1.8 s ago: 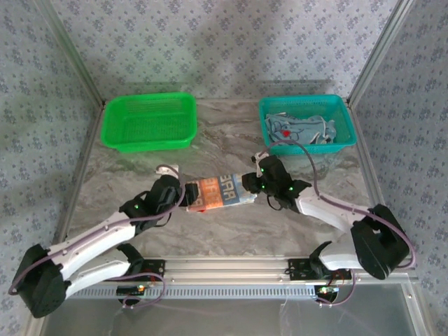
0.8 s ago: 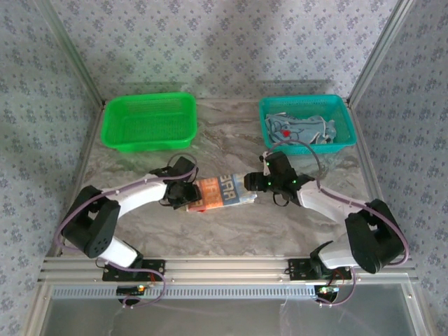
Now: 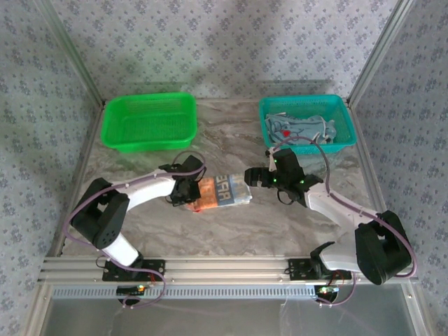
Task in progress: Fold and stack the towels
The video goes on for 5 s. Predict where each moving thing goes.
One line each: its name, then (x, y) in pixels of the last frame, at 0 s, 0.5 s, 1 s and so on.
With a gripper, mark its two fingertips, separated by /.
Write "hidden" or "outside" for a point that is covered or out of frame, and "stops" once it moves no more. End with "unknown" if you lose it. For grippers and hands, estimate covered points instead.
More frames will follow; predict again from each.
orange and blue lettered towel: (218, 192) (207, 174) (191, 139) (180, 115) (169, 114) (180, 118) (179, 119) (170, 118) (164, 124) (158, 129) (158, 129)
robot's left gripper: (189, 199)/(189, 199) (187, 165)/(187, 165) (183, 124)/(183, 124) (163, 97)/(163, 97) (156, 94)/(156, 94) (172, 101)/(172, 101) (172, 102)/(172, 102) (155, 105)/(155, 105) (117, 117)/(141, 115) (125, 117)/(147, 112) (150, 122)/(172, 114)
robot's right gripper: (248, 174)/(269, 174) (250, 164)/(272, 164) (249, 159)/(272, 158) (251, 160)/(274, 160) (254, 164)/(278, 163) (255, 165)/(279, 164) (255, 166)/(279, 166) (248, 162)/(272, 161) (242, 162)/(266, 160) (242, 164)/(266, 162) (262, 148)/(286, 151)

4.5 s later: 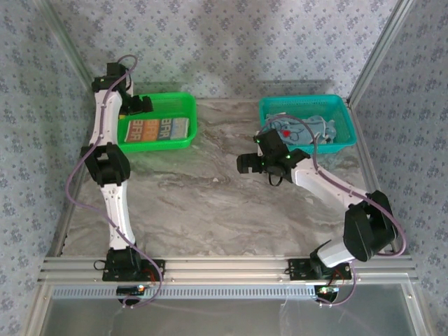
blue tiger towel: (295, 129) (295, 129) (295, 129) (296, 127) (297, 124) (292, 114) (249, 119) (214, 152) (217, 175) (218, 179) (218, 178)
robot's left gripper: (125, 117)/(148, 111) (150, 122)/(173, 114) (174, 141)/(197, 135) (171, 145)/(195, 138) (170, 149)/(193, 142) (172, 147)/(195, 141) (164, 149)/(187, 141) (148, 149)/(171, 140) (167, 174)/(186, 167) (197, 179)/(205, 176) (207, 176)/(214, 172)
robot's right gripper: (242, 164)/(266, 162) (263, 148)/(287, 151) (291, 126)/(311, 133) (299, 128)/(313, 134) (312, 120)/(312, 121) (301, 72)/(301, 72) (235, 79)/(236, 79) (218, 112)/(219, 111) (232, 143)/(243, 147) (243, 147)/(258, 149) (252, 154)/(268, 156)

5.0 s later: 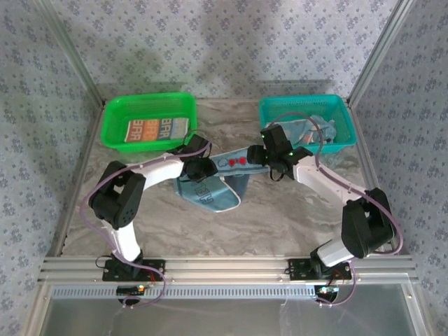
blue tiger towel: (218, 178) (216, 178) (202, 181) (202, 181) (202, 181) (202, 181) (202, 180) (204, 167) (213, 123) (217, 108) (219, 122)
robot's left gripper: (207, 176)/(214, 172) (207, 173)/(207, 173) (191, 176)/(191, 176) (190, 178)/(190, 178) (190, 178)/(190, 178) (190, 178)/(190, 178) (191, 178)/(191, 178) (191, 140)/(191, 140) (176, 88)/(176, 88) (181, 68)/(181, 68) (182, 79)/(182, 79)
robot's right gripper: (252, 154)/(268, 156) (255, 159)/(271, 161) (249, 176)/(258, 178) (243, 166)/(251, 167) (241, 164)/(249, 164) (243, 169)/(249, 169) (246, 168)/(247, 168) (250, 132)/(250, 132) (252, 80)/(252, 80) (253, 65)/(254, 65) (258, 72)/(259, 72)

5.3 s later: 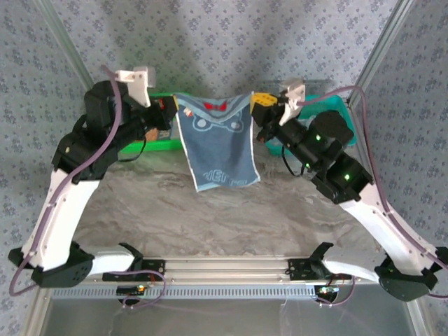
blue tiger towel: (216, 141) (216, 160) (227, 163) (221, 141) (222, 141) (218, 136) (222, 143) (226, 149) (230, 155) (230, 166) (230, 174)
robot's left gripper: (175, 99)/(175, 99) (161, 121)/(161, 121) (190, 107)/(190, 107) (193, 104)/(193, 104) (187, 99)/(187, 99) (181, 89)/(181, 89) (164, 106)/(164, 106) (180, 108)/(180, 108) (198, 108)/(198, 108) (192, 137)/(192, 137) (196, 159)/(196, 159)
robot's right gripper: (254, 97)/(254, 97) (256, 120)/(256, 120) (263, 101)/(263, 101) (254, 101)/(254, 101) (260, 99)/(260, 99) (256, 97)/(256, 97) (261, 119)/(262, 119) (270, 106)/(271, 105) (261, 106)/(261, 106) (260, 127)/(260, 127) (262, 155)/(262, 155)

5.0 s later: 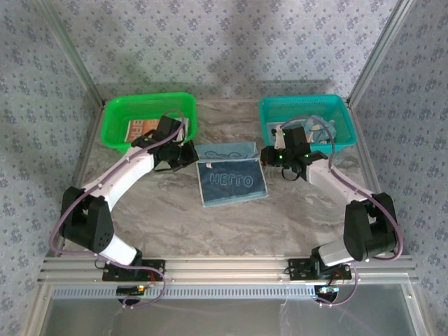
blue tiger towel: (230, 174) (230, 174) (230, 174) (230, 174) (230, 174) (230, 175) (230, 175) (230, 175) (230, 177) (228, 187) (226, 196)
robot's left gripper: (196, 160)/(196, 160) (199, 176)/(199, 176) (202, 175)/(202, 175) (203, 183)/(203, 183) (204, 192)/(204, 192) (204, 199)/(204, 199) (198, 203)/(207, 199) (204, 189)/(208, 187) (205, 198)/(208, 197) (194, 217)/(197, 216) (191, 192)/(195, 191)
robot's right gripper: (262, 155)/(262, 155) (265, 168)/(265, 168) (267, 165)/(267, 165) (269, 175)/(269, 175) (268, 184)/(268, 184) (267, 190)/(267, 190) (261, 190)/(270, 191) (260, 183)/(266, 183) (248, 196)/(252, 195) (242, 221)/(246, 220) (245, 196)/(252, 196)

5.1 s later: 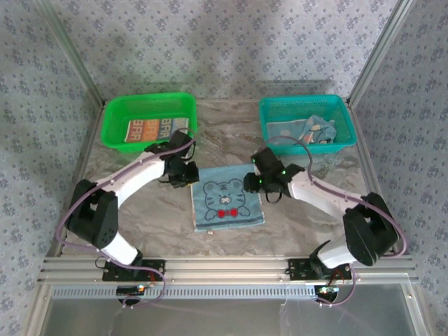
blue tiger towel: (226, 198) (224, 204) (222, 210) (220, 215) (220, 215) (220, 215) (220, 215) (220, 215) (220, 214) (221, 207) (223, 196)
robot's left gripper: (193, 183)/(195, 182) (200, 179)/(201, 178) (194, 189)/(194, 189) (189, 186)/(191, 186) (185, 185)/(190, 184) (184, 187)/(189, 186) (185, 185)/(190, 184) (186, 186)/(191, 185) (190, 185)/(190, 185) (190, 170)/(190, 170) (186, 158)/(186, 158)
robot's right gripper: (247, 185)/(253, 185) (246, 174)/(251, 174) (240, 192)/(246, 192) (243, 186)/(250, 186) (252, 181)/(259, 182) (252, 184)/(258, 184) (250, 182)/(256, 182) (248, 184)/(255, 184) (253, 184)/(253, 184) (249, 163)/(249, 163) (252, 148)/(252, 148)

